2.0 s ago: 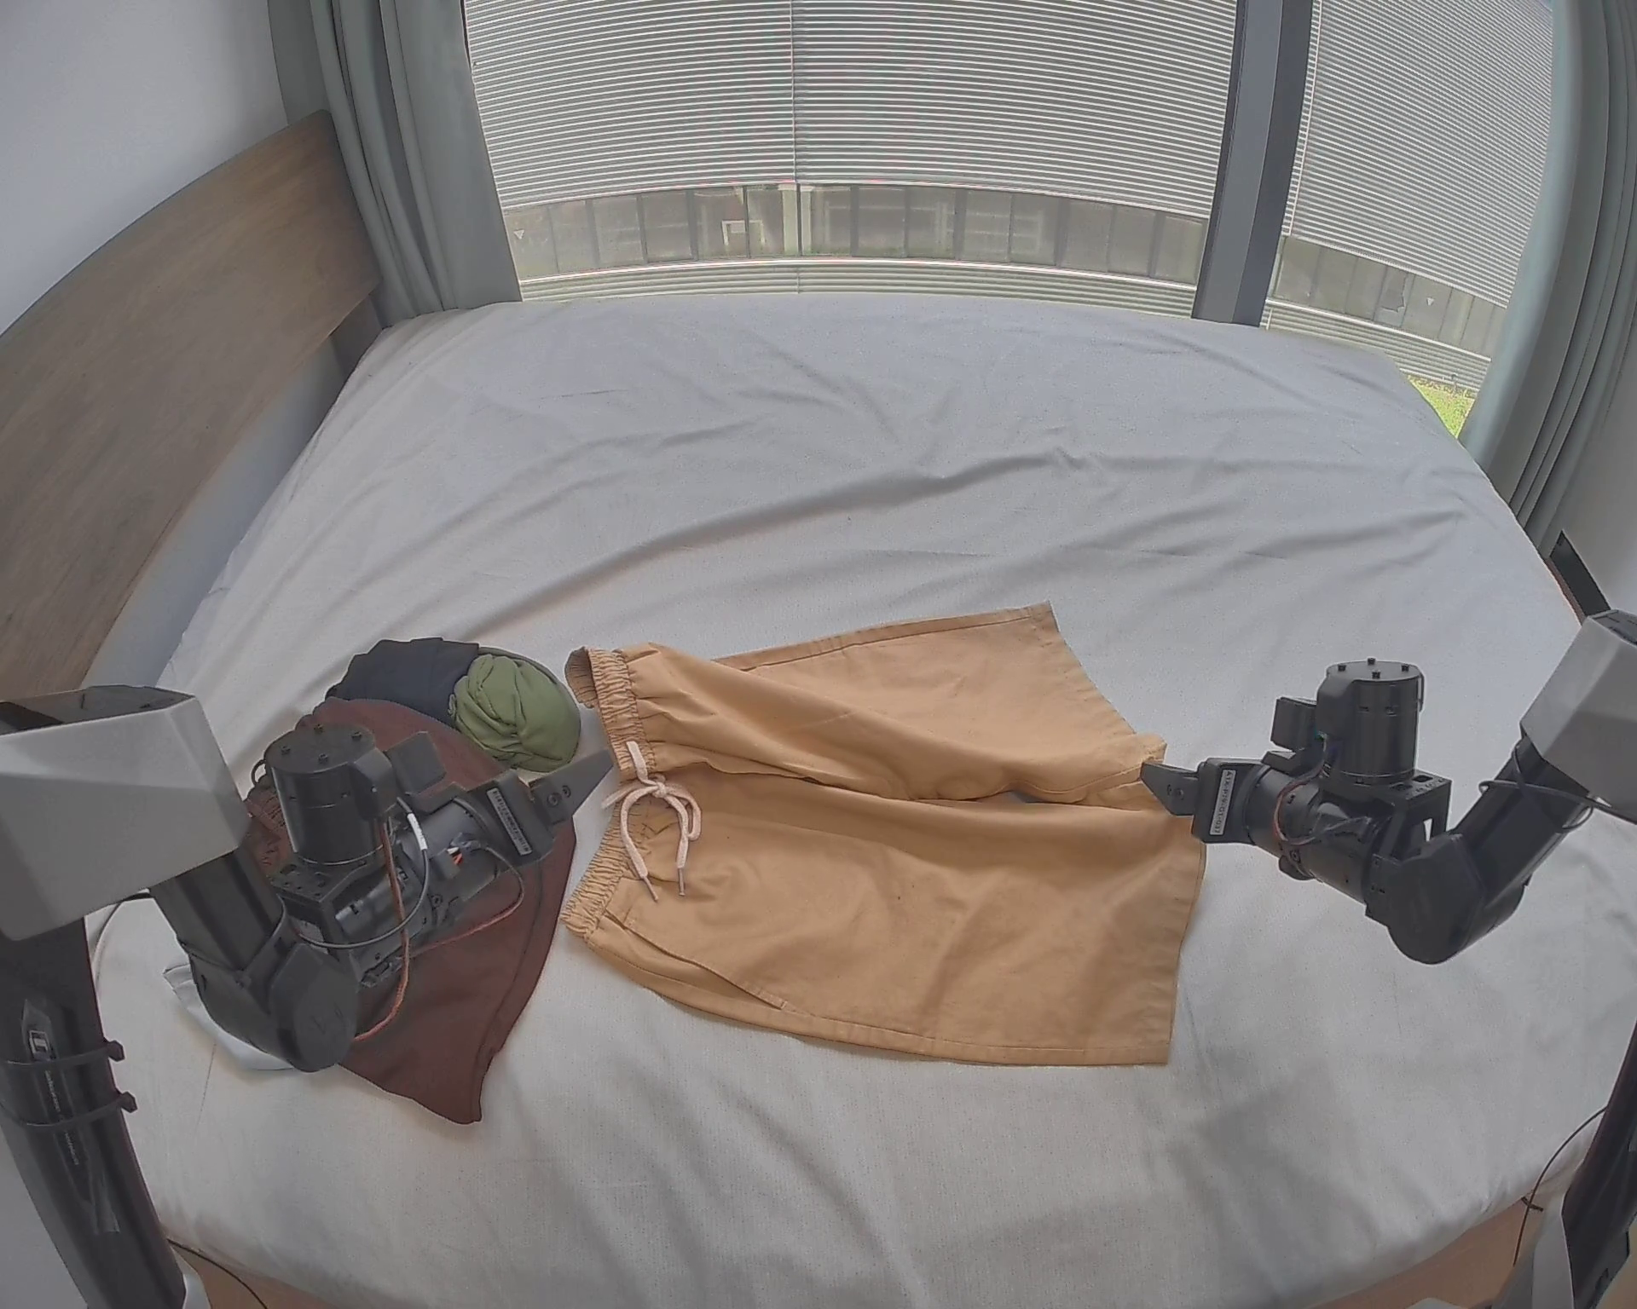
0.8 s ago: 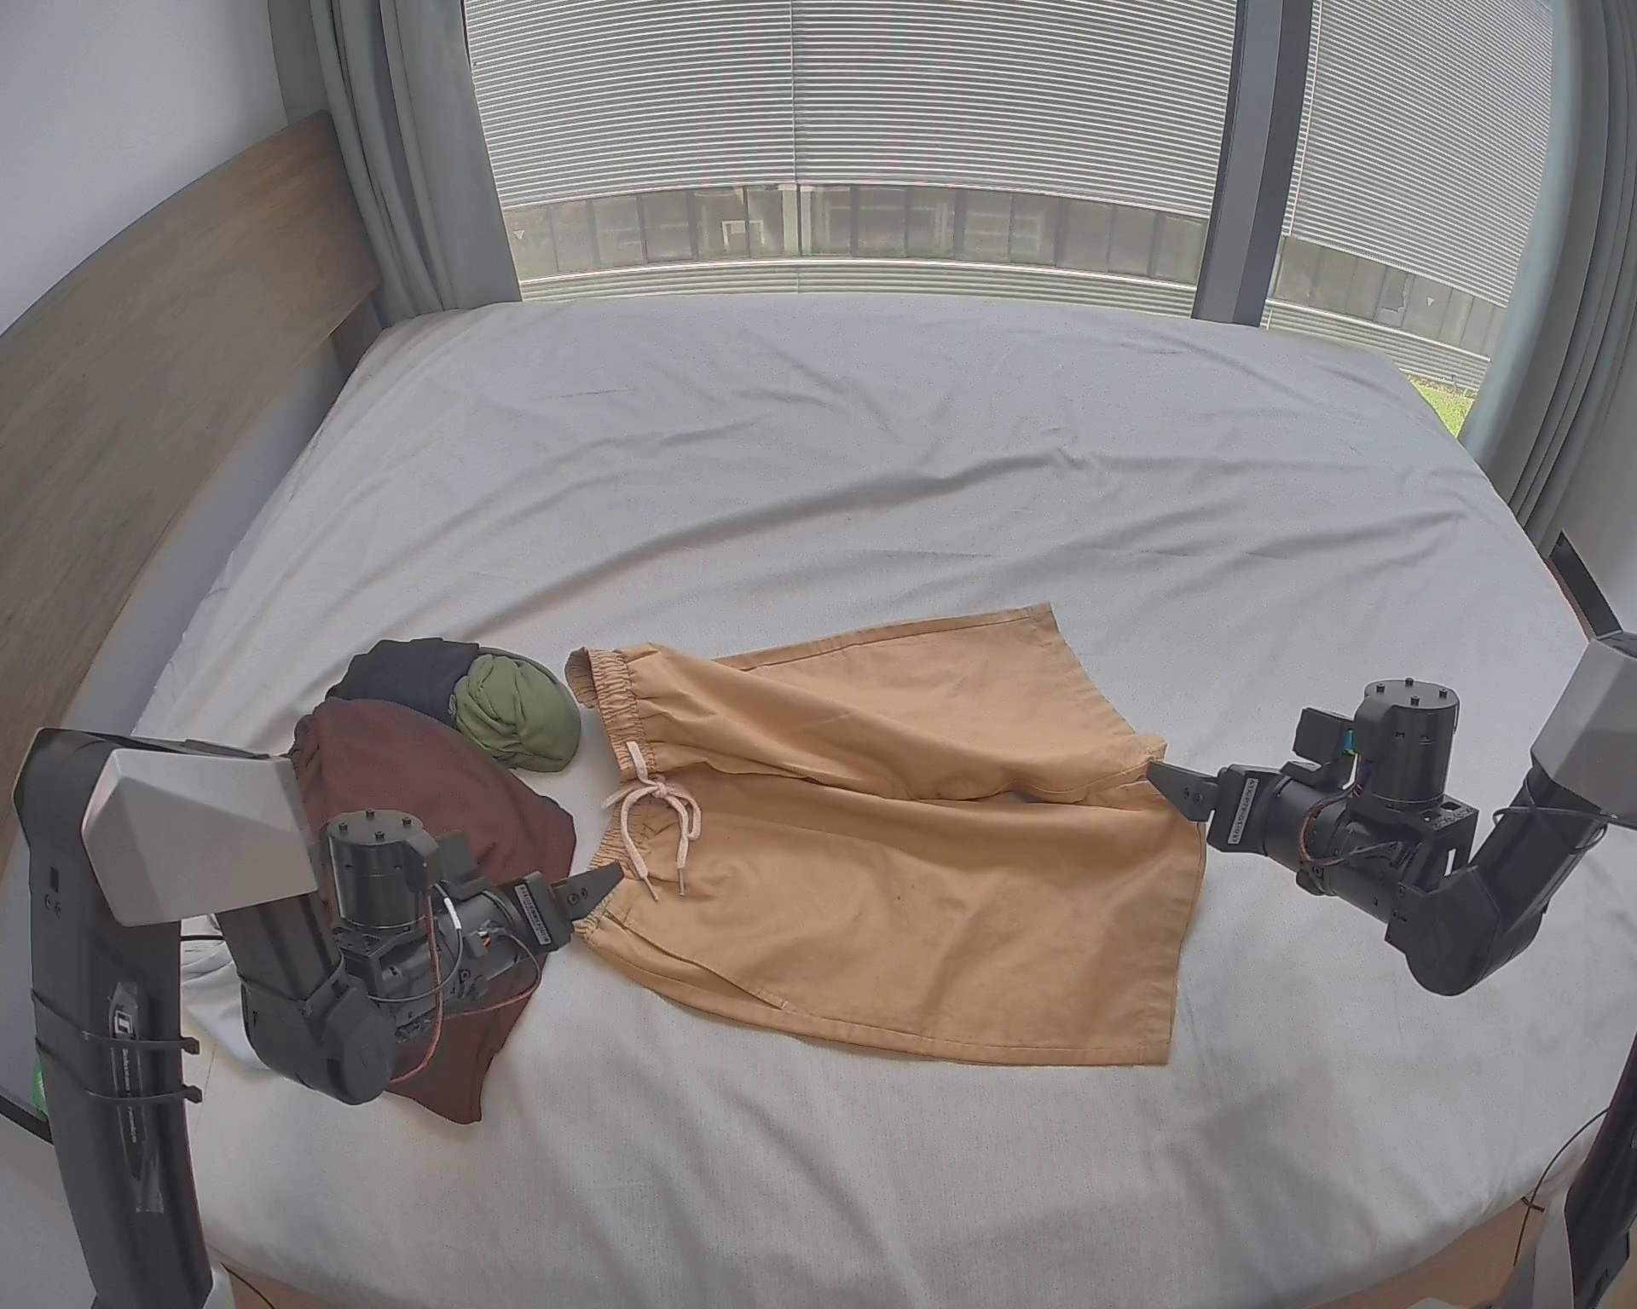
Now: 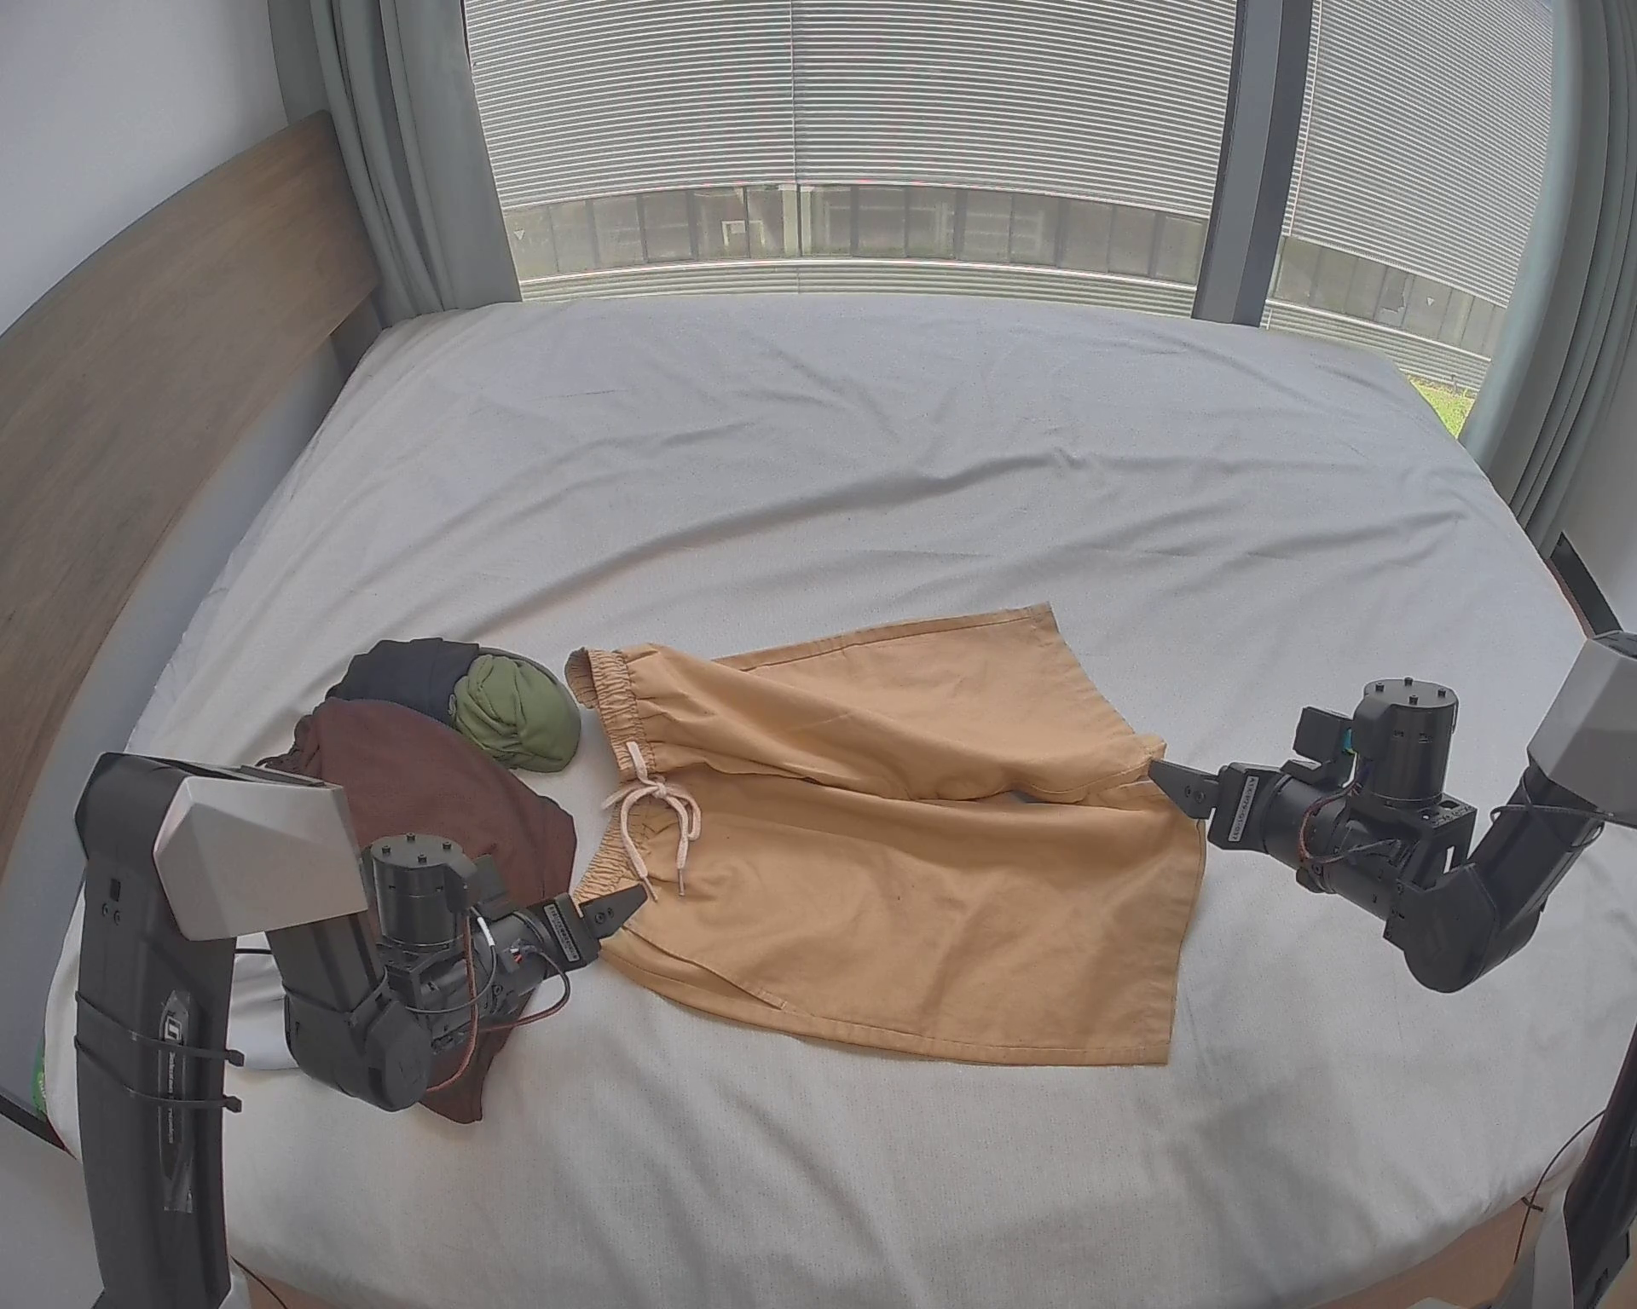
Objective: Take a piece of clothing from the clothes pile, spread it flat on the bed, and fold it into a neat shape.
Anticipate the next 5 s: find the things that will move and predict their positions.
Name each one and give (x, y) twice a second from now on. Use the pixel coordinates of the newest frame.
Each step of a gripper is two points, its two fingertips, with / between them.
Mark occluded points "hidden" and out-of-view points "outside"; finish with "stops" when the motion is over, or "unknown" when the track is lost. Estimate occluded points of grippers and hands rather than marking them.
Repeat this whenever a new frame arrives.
tan drawstring shorts: (898, 846) (898, 846) (898, 846) (898, 846) (898, 846) (898, 846) (898, 846) (890, 864) (885, 890) (885, 908) (885, 913)
robot's left gripper: (559, 917)/(640, 890) (590, 906)/(597, 904) (591, 904)/(598, 901) (592, 903)/(599, 901) (592, 902)/(598, 900) (590, 900)/(597, 898) (591, 906)/(597, 904) (571, 953)/(577, 951) (549, 1021)/(557, 1019) (542, 1061)/(550, 1060) (546, 1067)/(554, 1067)
robot's right gripper: (1157, 759)/(1249, 769) (1154, 781)/(1246, 790) (1142, 968)/(1230, 967) (1119, 1002)/(1204, 1009) (1085, 1005)/(1168, 1020) (1095, 1022)/(1147, 1033) (1127, 1032)/(1131, 1033) (1152, 1052)/(1157, 1053) (1167, 1082)/(1171, 1082) (1185, 1103)/(1190, 1102) (1190, 1105)/(1195, 1104)

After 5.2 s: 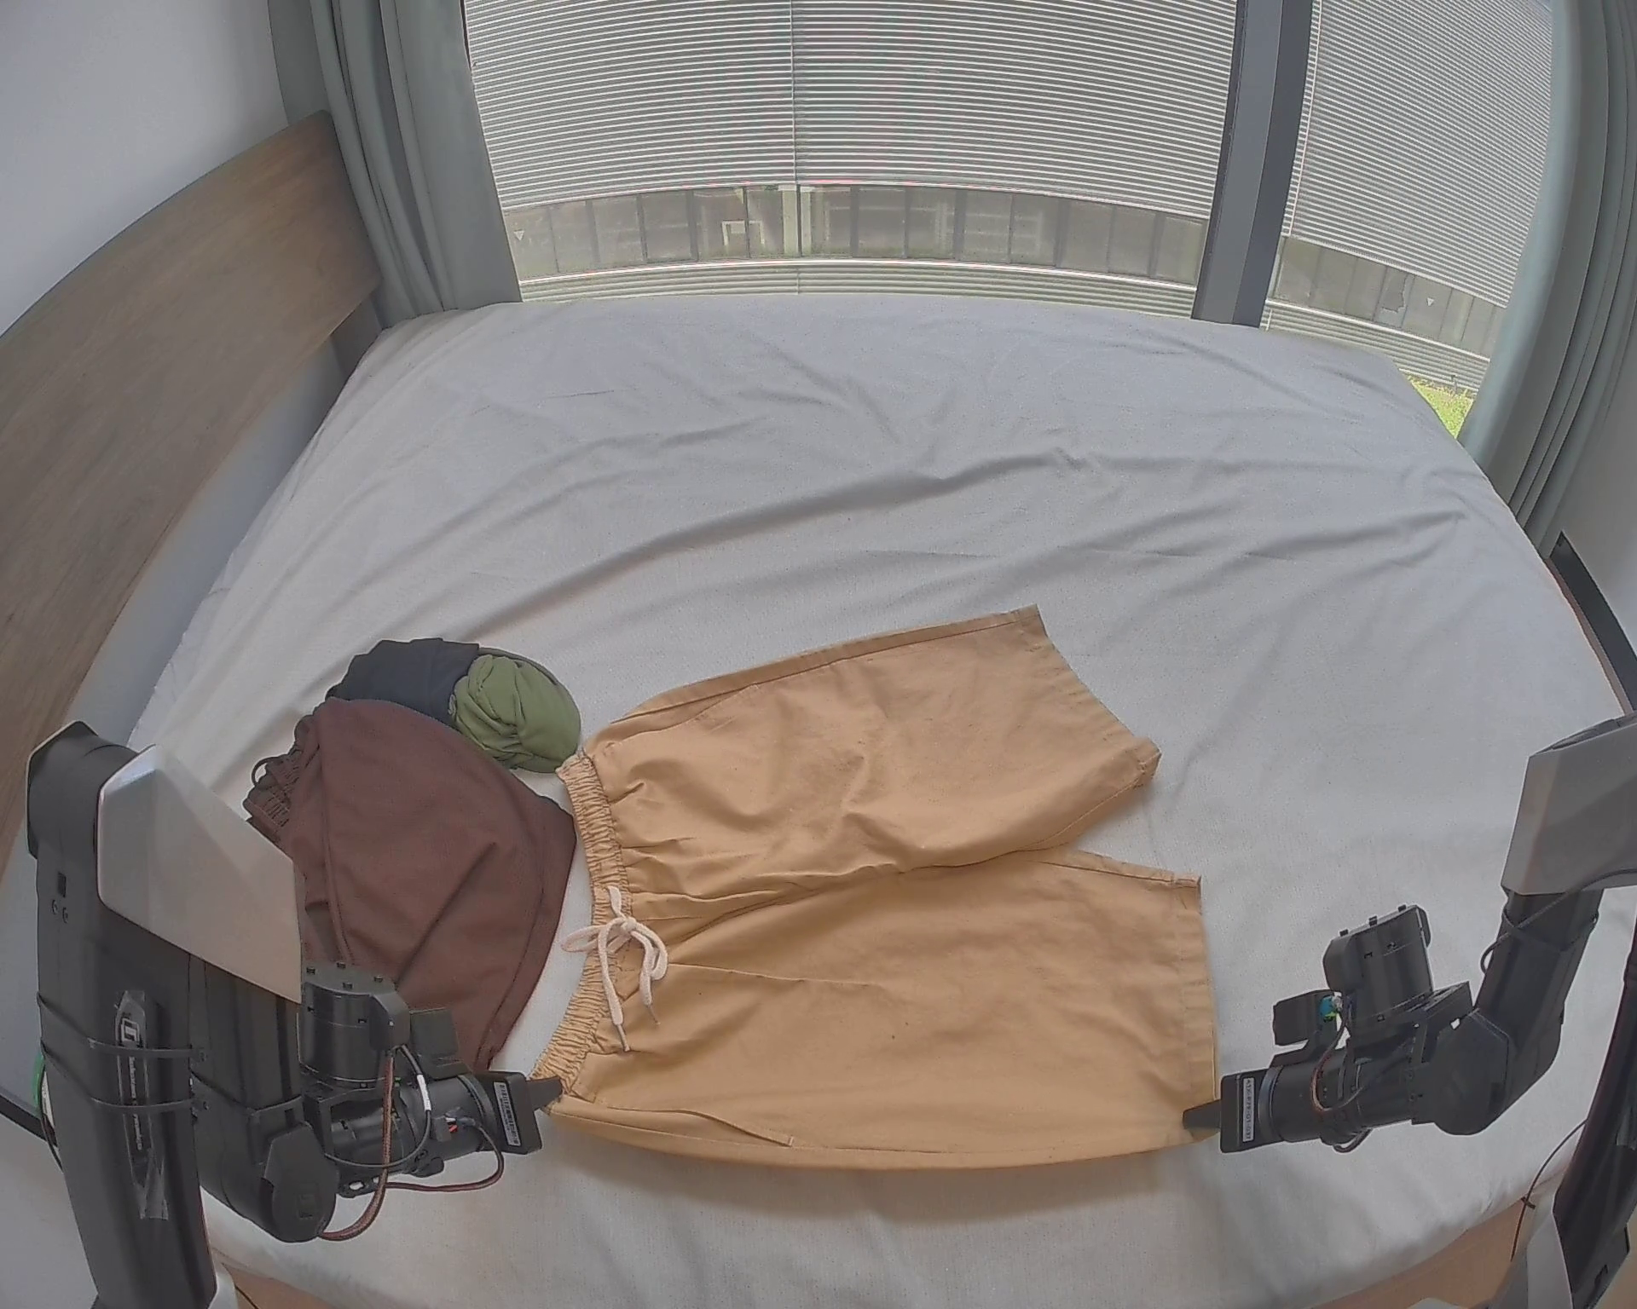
tan drawstring shorts: (885, 915) (885, 913) (885, 911) (885, 889) (885, 854) (888, 832) (891, 815) (883, 797) (875, 780) stops
robot's left gripper: (544, 1082)/(552, 1083) (543, 1104)/(550, 1105) (542, 1085)/(550, 1086) (549, 1019)/(557, 1019) (550, 957)/(557, 956) (550, 918)/(557, 916) (547, 896)/(554, 894) (548, 873)/(554, 870) (557, 838)/(563, 835) (551, 815)/(557, 811) (539, 807)/(546, 803)
robot's right gripper: (1192, 1110)/(1197, 1110) (1199, 1121)/(1204, 1120) (1208, 1084)/(1212, 1083) (1213, 1020)/(1218, 1020) (1210, 899)/(1214, 900) (1209, 819)/(1213, 819) (1194, 754)/(1198, 755) (1181, 670)/(1185, 672) (1170, 618)/(1174, 620) (1137, 616)/(1141, 617) (1105, 582)/(1109, 584)

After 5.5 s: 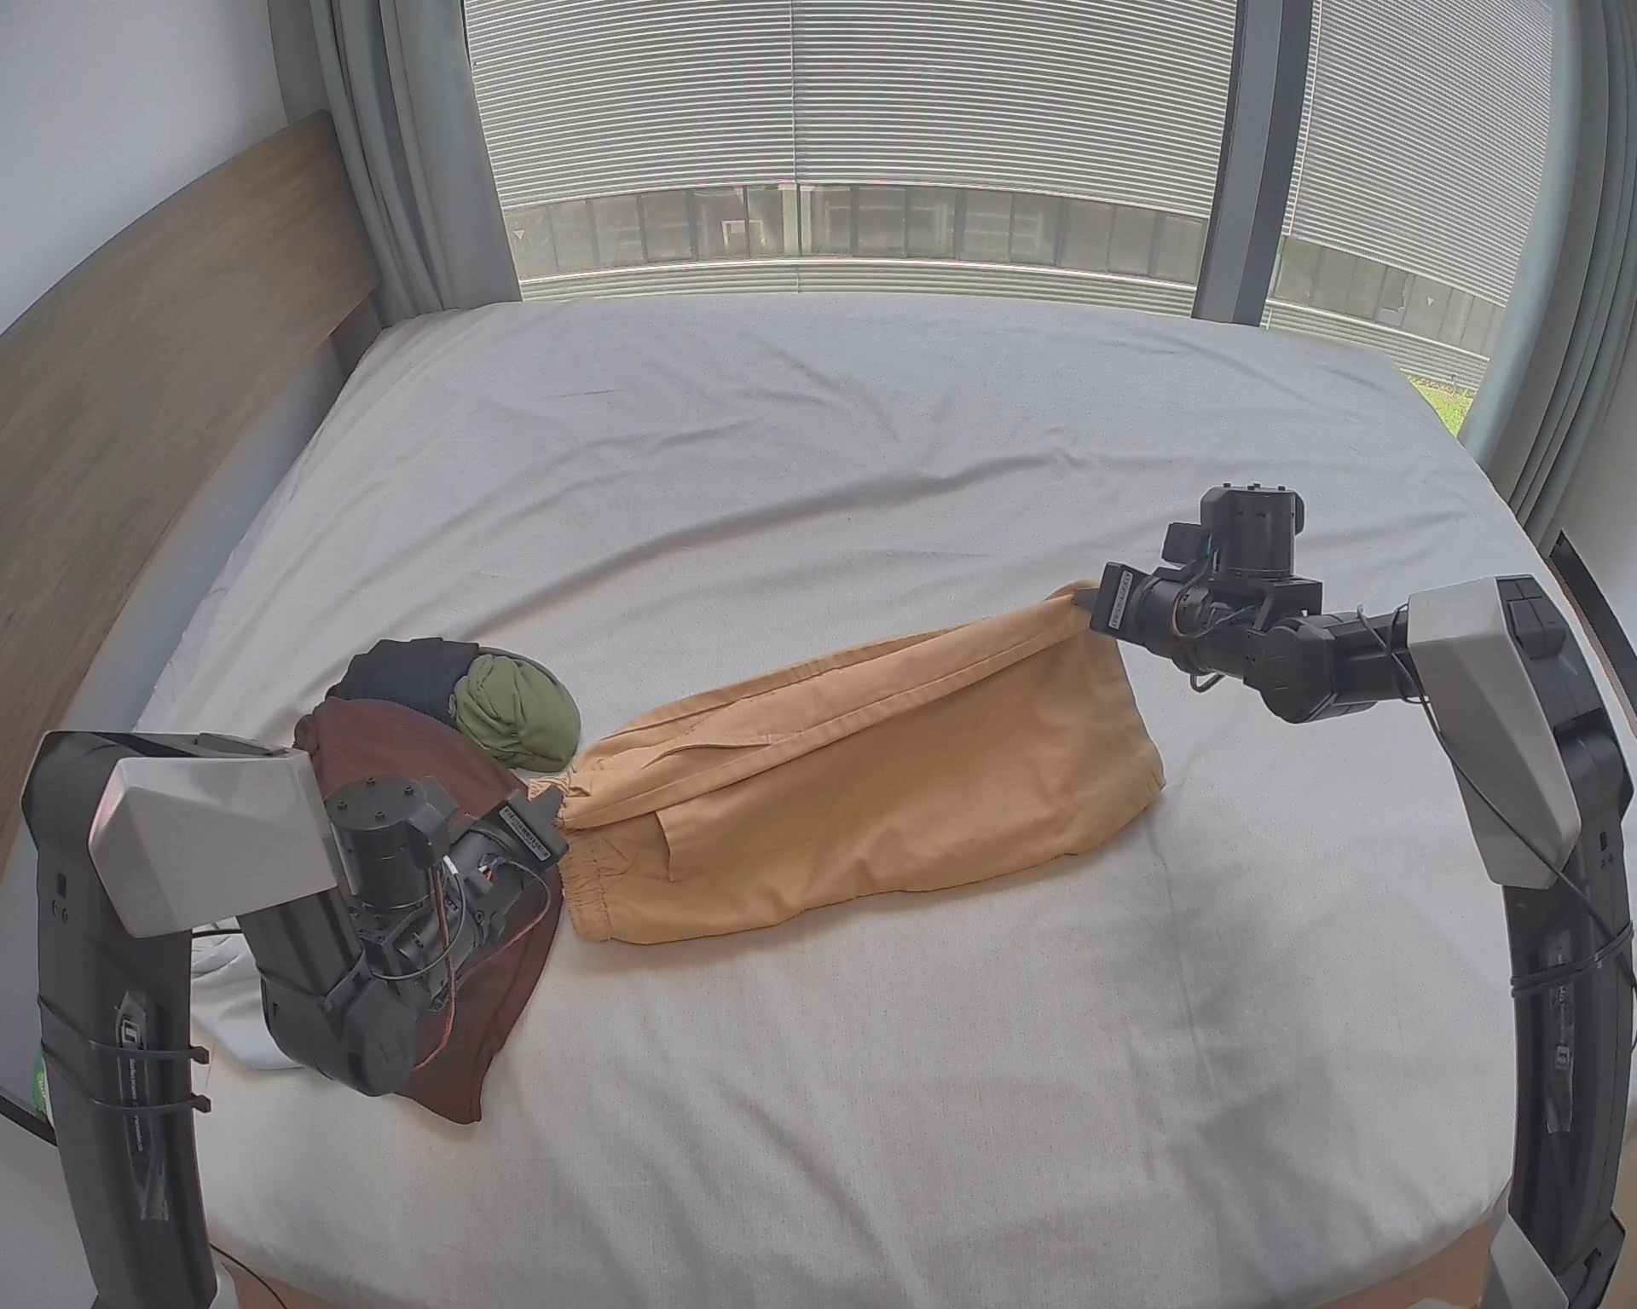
robot's left gripper: (547, 795)/(552, 790) (536, 794)/(555, 779) (490, 790)/(553, 727) (514, 780)/(583, 720) (524, 782)/(614, 748) (520, 797)/(615, 771) (522, 805)/(617, 778) stops
robot's right gripper: (1080, 592)/(1084, 593) (1052, 575)/(1083, 586) (1032, 562)/(1110, 595) (1057, 620)/(1132, 656) (1090, 698)/(1156, 730) (1065, 791)/(1130, 820) (1054, 812)/(1117, 843) (1002, 813)/(1069, 842) (961, 782)/(1031, 814) (991, 813)/(1002, 818) (1009, 844)/(1015, 846)

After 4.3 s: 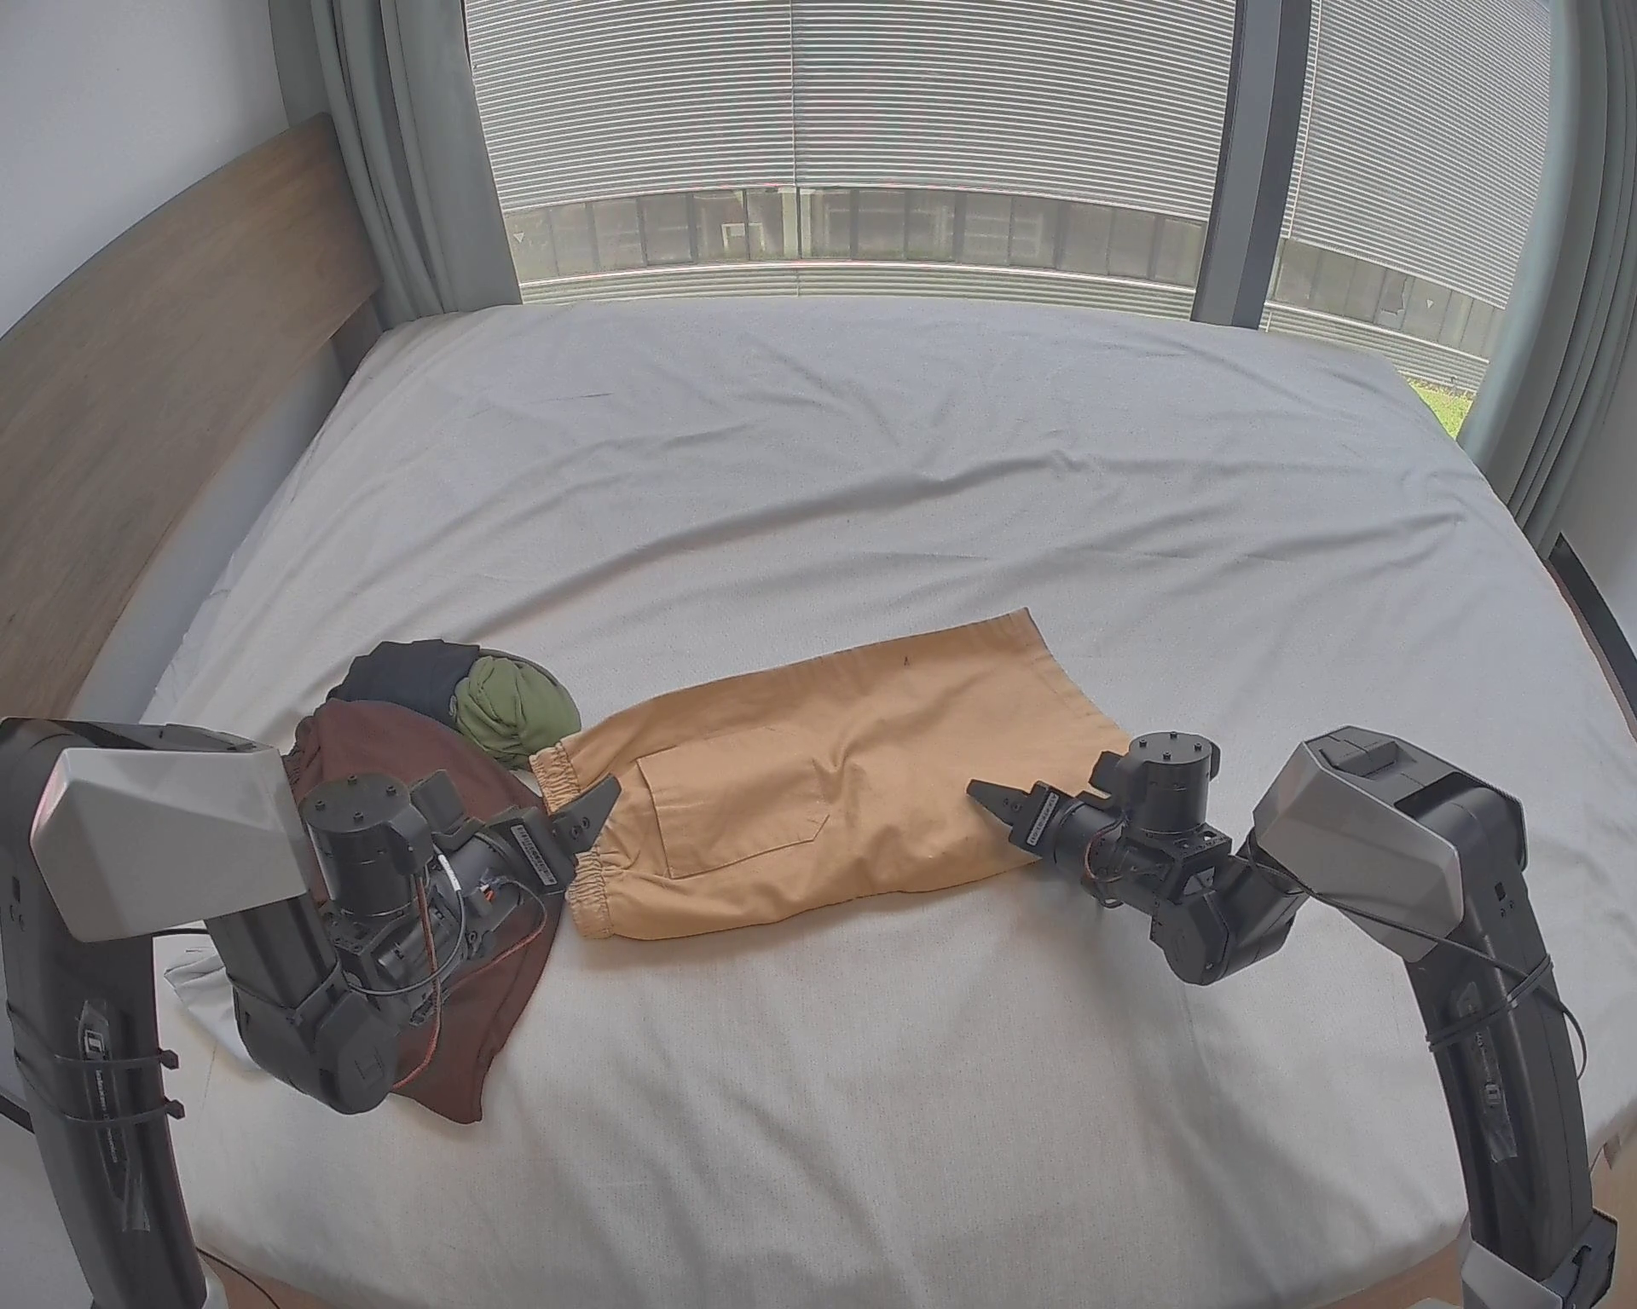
tan drawstring shorts: (854, 782) (871, 798) (894, 821) (933, 864) stops
robot's left gripper: (518, 808)/(611, 781) (519, 810)/(612, 782) (520, 816)/(613, 789) (522, 819)/(615, 792) (537, 841)/(630, 817) (549, 864)/(640, 838) (590, 895)/(673, 853) (611, 946)/(693, 905) (635, 959)/(716, 917) (660, 944)/(735, 895) (674, 931)/(721, 901)
robot's right gripper: (969, 792)/(1024, 818) (998, 824)/(1003, 826) (1047, 872)/(1053, 873) (1098, 945)/(1105, 946) (1092, 944)/(1113, 947) (1037, 1017)/(1128, 1008) (1010, 1023)/(1099, 1003) (1014, 990)/(1101, 972) stops

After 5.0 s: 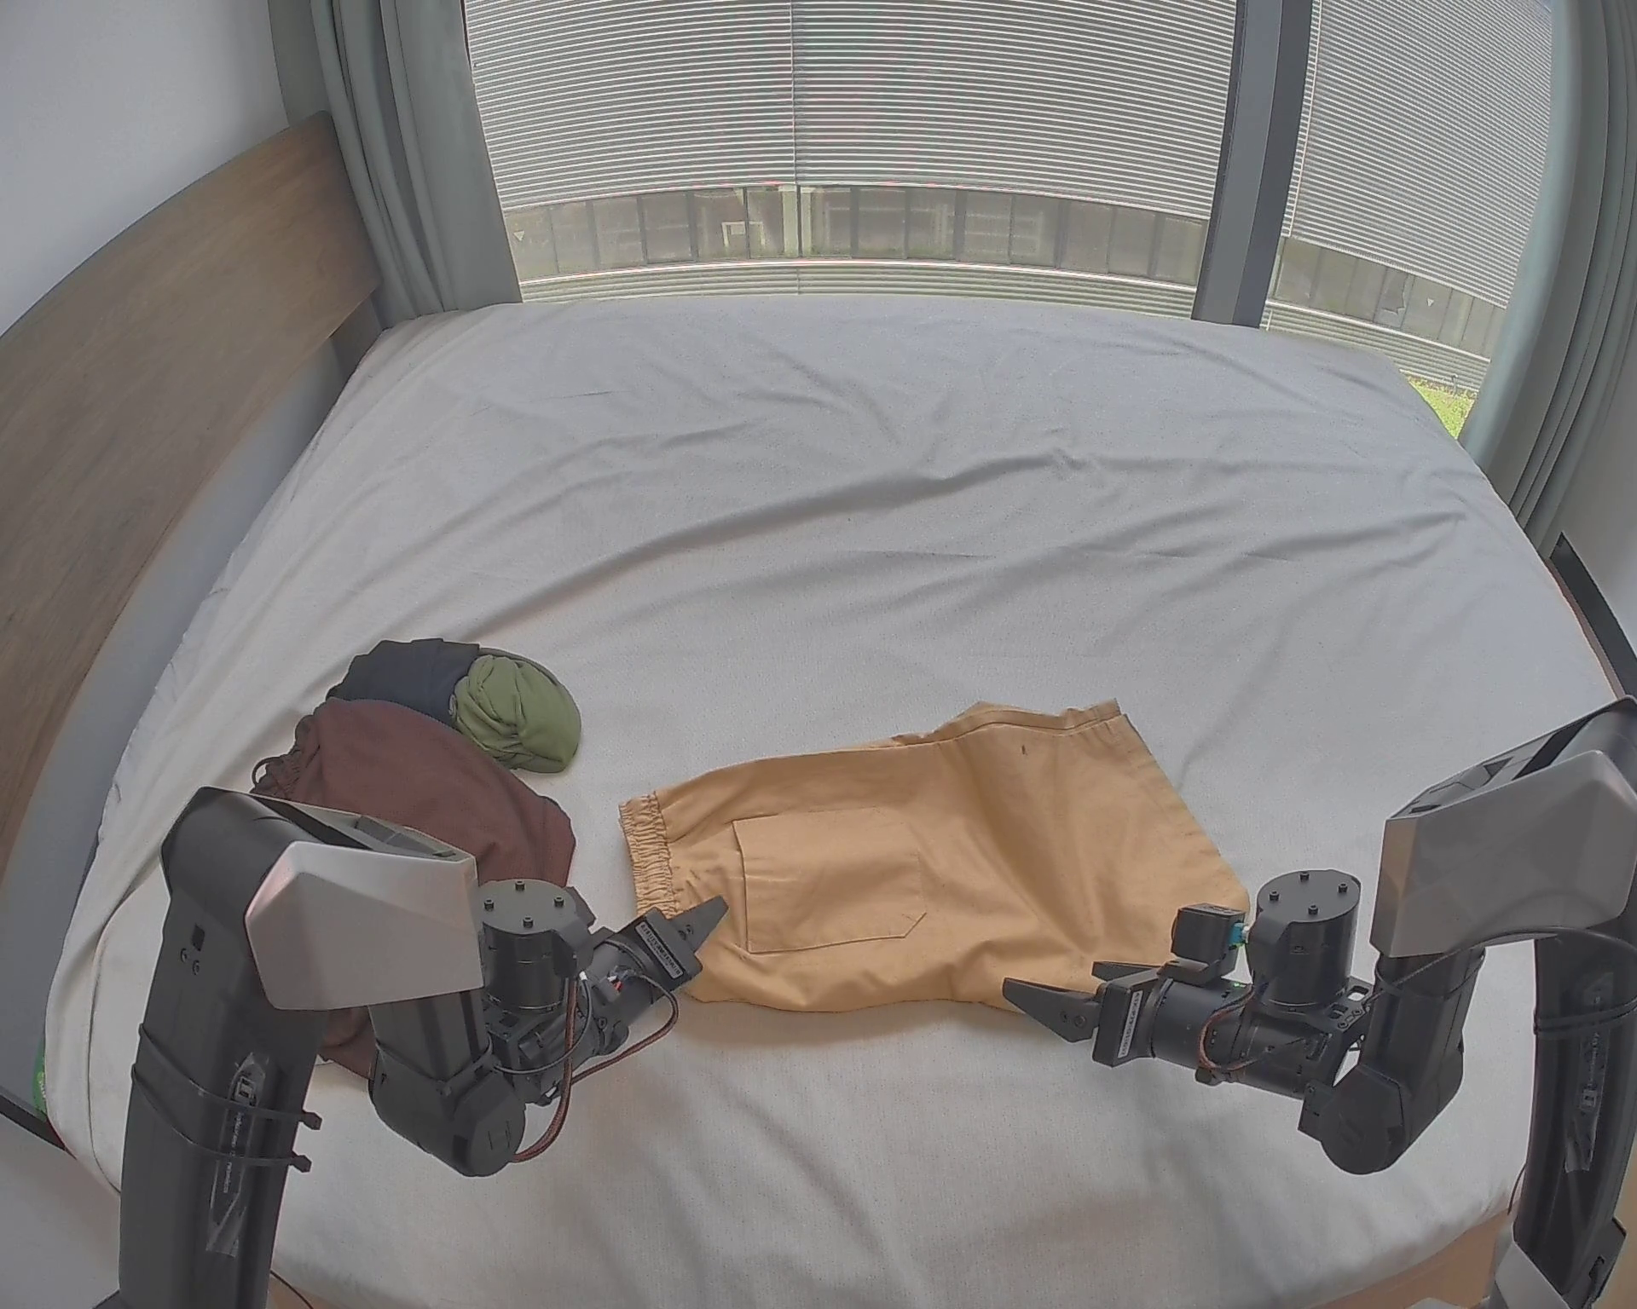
tan drawstring shorts: (939, 872) (929, 874) (889, 889) (852, 901) (860, 898) (868, 895) (892, 895) (919, 895) (945, 896) (965, 902) (980, 908)
robot's left gripper: (674, 931)/(721, 901) (662, 927)/(673, 920) (612, 934)/(624, 928) (527, 927)/(539, 923) (556, 899)/(568, 894) (655, 858)/(668, 855) (728, 842)/(742, 839) (802, 834)/(817, 831) (874, 827)/(890, 824) (956, 849)/(973, 847) (998, 881)/(1015, 880)
robot's right gripper: (1010, 978)/(1098, 961) (1011, 977)/(1099, 960) (1017, 971)/(1104, 955) (1015, 973)/(1102, 956) (1016, 967)/(1103, 951) (1029, 947)/(1115, 933) (1069, 911)/(1149, 905) (1093, 889)/(1170, 888) (1122, 860)/(1196, 865) (1137, 845)/(1209, 852) (1141, 839)/(1213, 847)

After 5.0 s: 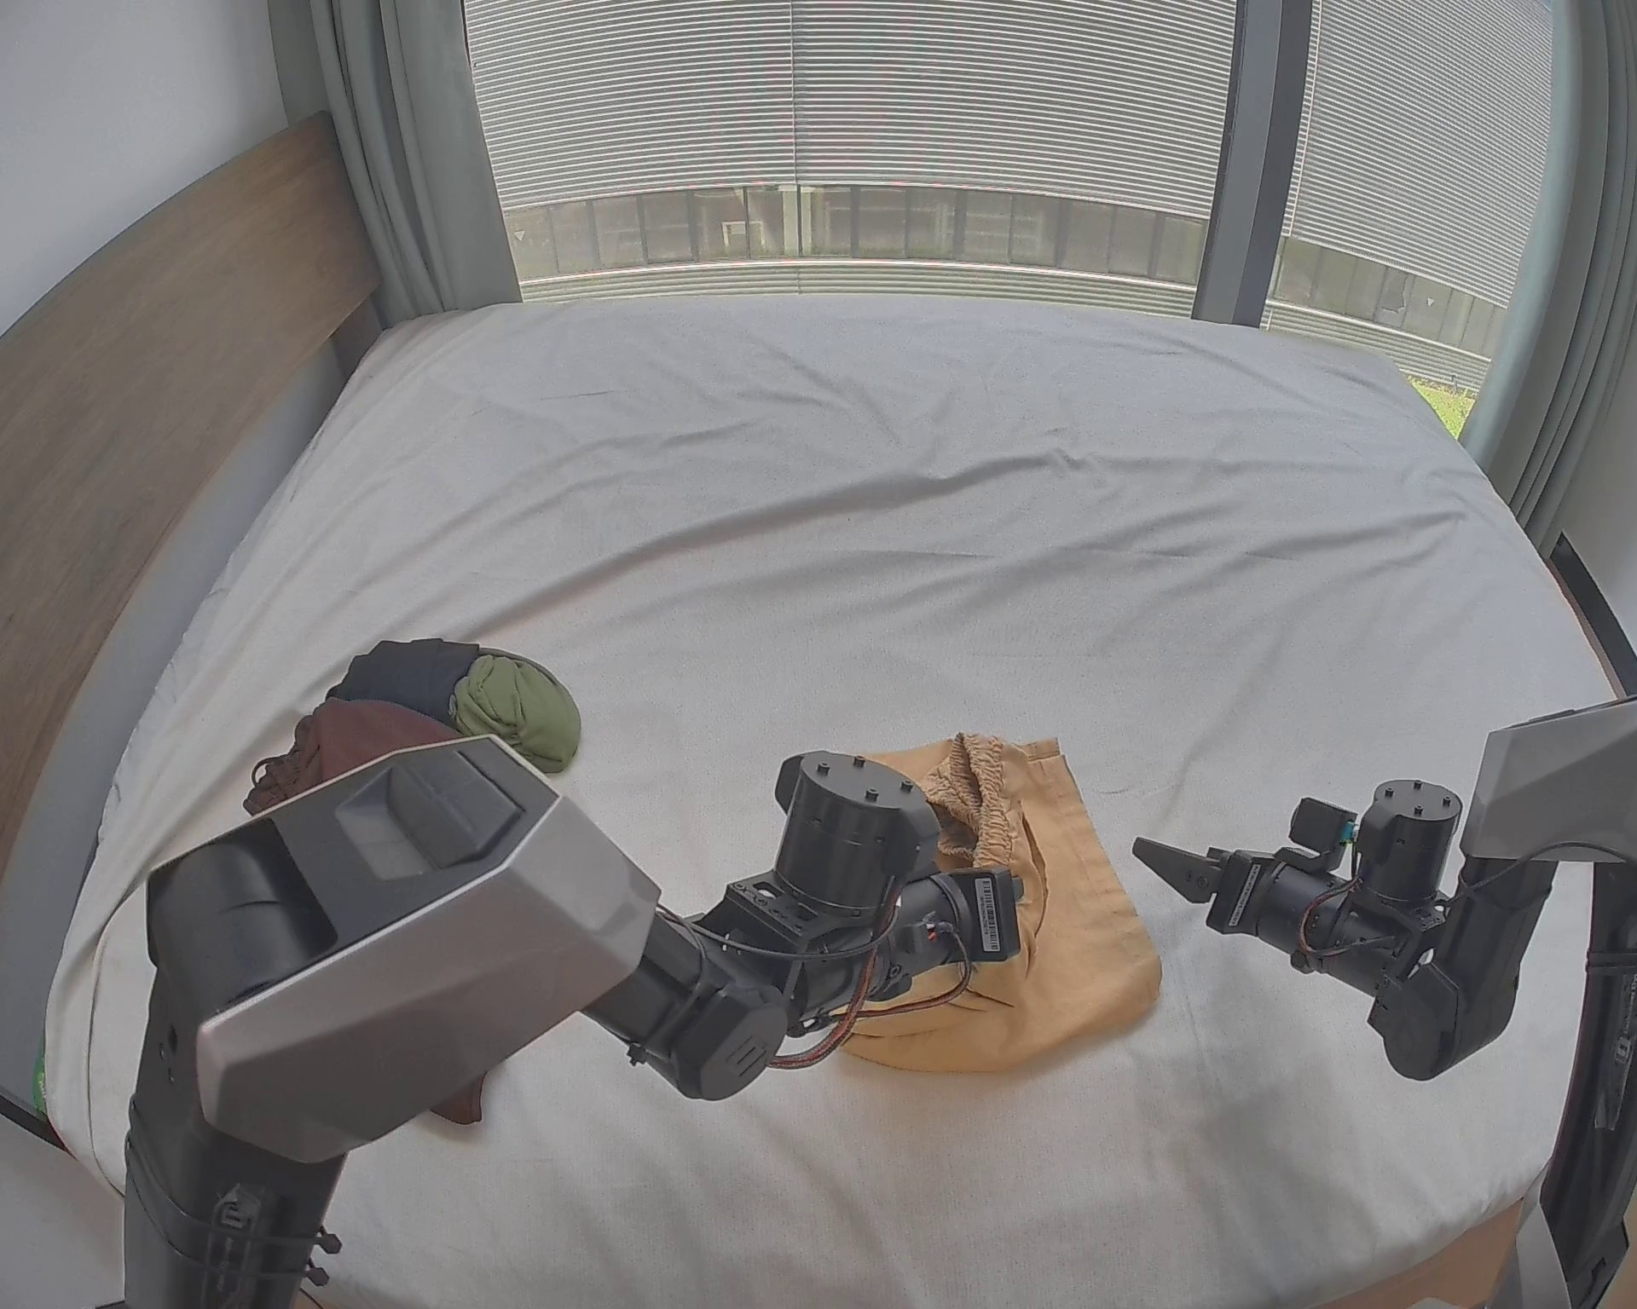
robot's left gripper: (998, 881)/(1015, 880) (917, 872)/(1037, 869) (814, 843)/(935, 833) (661, 802)/(774, 782) (565, 807)/(661, 786) (583, 823)/(679, 806) (589, 838)/(685, 822) stops
robot's right gripper: (1141, 839)/(1213, 847) (1138, 844)/(1210, 852) (1128, 853)/(1201, 859) (1085, 813)/(1156, 823) (1056, 817)/(1127, 826) (1092, 836)/(1098, 837) (1123, 843)/(1129, 844) (1104, 834)/(1175, 846) (1119, 901)/(1193, 915) (1094, 941)/(1170, 955) (1056, 956)/(1127, 980)

